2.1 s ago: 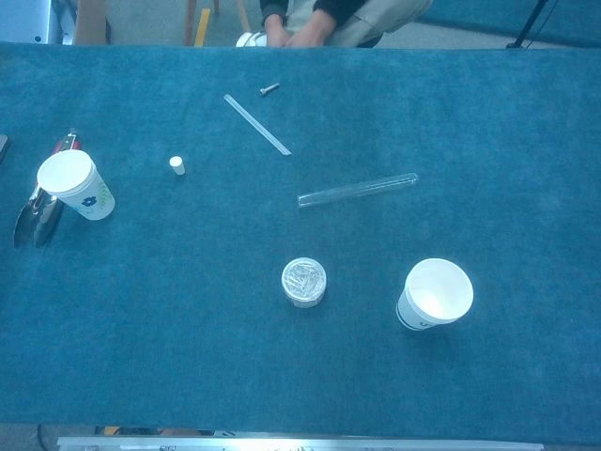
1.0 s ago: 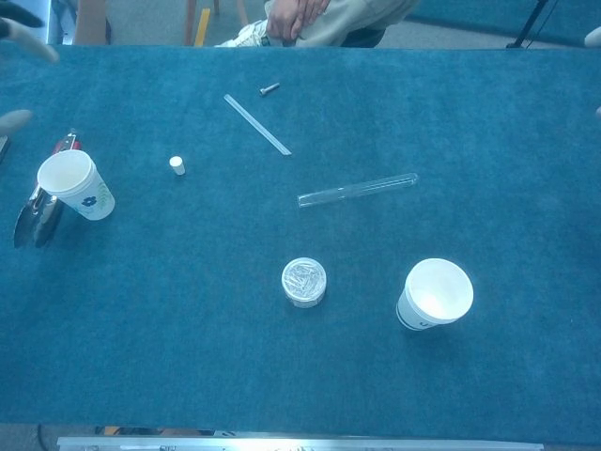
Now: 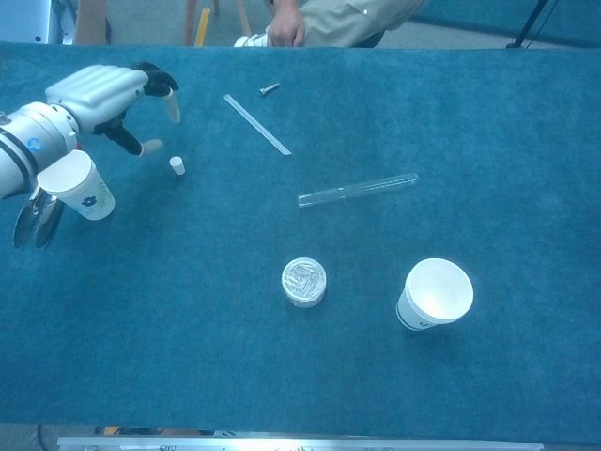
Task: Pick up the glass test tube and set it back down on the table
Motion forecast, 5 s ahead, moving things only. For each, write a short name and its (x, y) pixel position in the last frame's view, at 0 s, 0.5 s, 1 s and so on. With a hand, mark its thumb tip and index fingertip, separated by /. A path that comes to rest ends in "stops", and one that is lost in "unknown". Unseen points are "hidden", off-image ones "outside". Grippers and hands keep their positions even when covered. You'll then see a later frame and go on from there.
small white stopper: (177, 165) (177, 165) (177, 165) (177, 165) (177, 165) (177, 164) (177, 163) (162, 138) (126, 112) (118, 110) (116, 119)
left robot hand: (161, 143)/(177, 121) (167, 165)/(177, 149) (178, 169)/(189, 155) (178, 170)/(187, 157) (179, 169)/(185, 159) (178, 167)/(183, 158) (179, 166)/(183, 156) (165, 143)/(168, 132) (129, 117)/(132, 105) (120, 117)/(124, 103) (118, 126)/(122, 112)
right robot hand: outside outside outside outside outside outside outside (543, 143)/(522, 108) (470, 150)/(454, 133) (412, 170)/(400, 153) (370, 197)/(359, 183)

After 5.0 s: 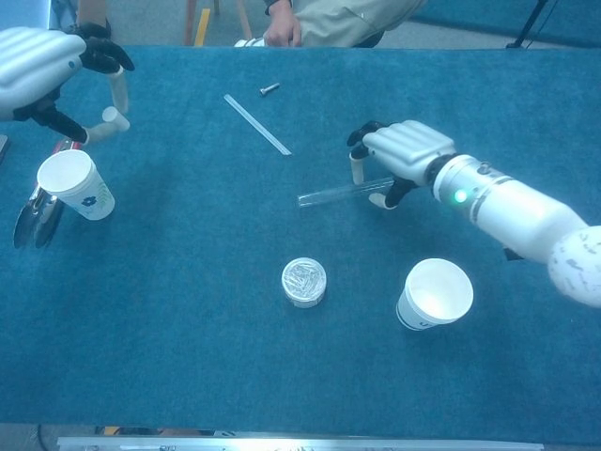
small white stopper: (116, 119) (118, 124) (119, 129) (119, 130) (119, 113) (125, 85) (152, 61) (167, 58) (179, 54) (188, 57) (191, 61)
glass test tube: (358, 190) (358, 190) (358, 189) (355, 190) (349, 168) (340, 132) (319, 112) (294, 111) (274, 109) (260, 103) (259, 104)
left robot hand: (118, 126)/(122, 112) (119, 131)/(125, 117) (121, 135)/(126, 122) (120, 137)/(126, 123) (119, 119)/(125, 105) (125, 89)/(131, 75) (150, 66)/(156, 50) (167, 61)/(171, 46) (178, 58)/(183, 43) (187, 61)/(192, 46) (189, 64)/(193, 49)
right robot hand: (370, 197)/(359, 183) (362, 194)/(352, 181) (361, 194)/(353, 182) (357, 197)/(350, 186) (352, 177)/(346, 164) (343, 144)/(339, 128) (322, 125)/(318, 108) (296, 125)/(294, 109) (276, 123)/(274, 107) (264, 119)/(262, 102) (262, 119)/(260, 102)

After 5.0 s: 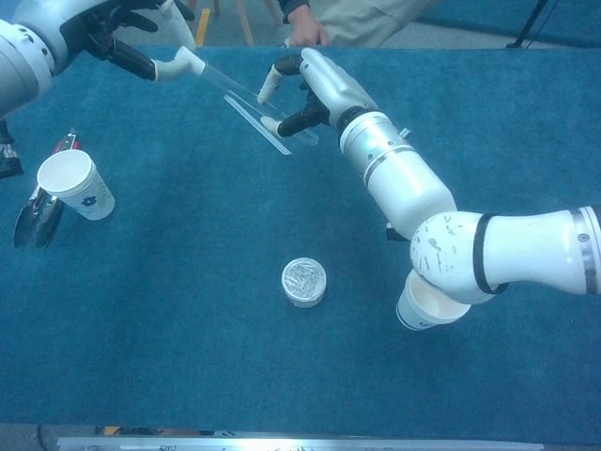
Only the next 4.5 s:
small white stopper: (191, 61) (194, 65) (192, 77) (191, 111) (199, 159) (208, 196) (221, 210) (226, 208) stops
glass test tube: (259, 104) (257, 105) (259, 108) (265, 120) (269, 144) (272, 173) (282, 187) stops
left robot hand: (189, 64)/(193, 49) (193, 68)/(197, 53) (195, 72)/(203, 51) (176, 71)/(188, 26) (111, 56)/(122, 0) (45, 43)/(56, 0) (34, 49)/(42, 0) (38, 52)/(42, 0) outside outside
right robot hand: (262, 119)/(260, 102) (258, 119)/(256, 102) (258, 119)/(258, 103) (264, 128)/(263, 113) (267, 153)/(265, 139) (269, 183)/(265, 169) (289, 188)/(279, 164) (351, 155)/(331, 110) (463, 105)/(443, 50) (579, 132)/(561, 66)

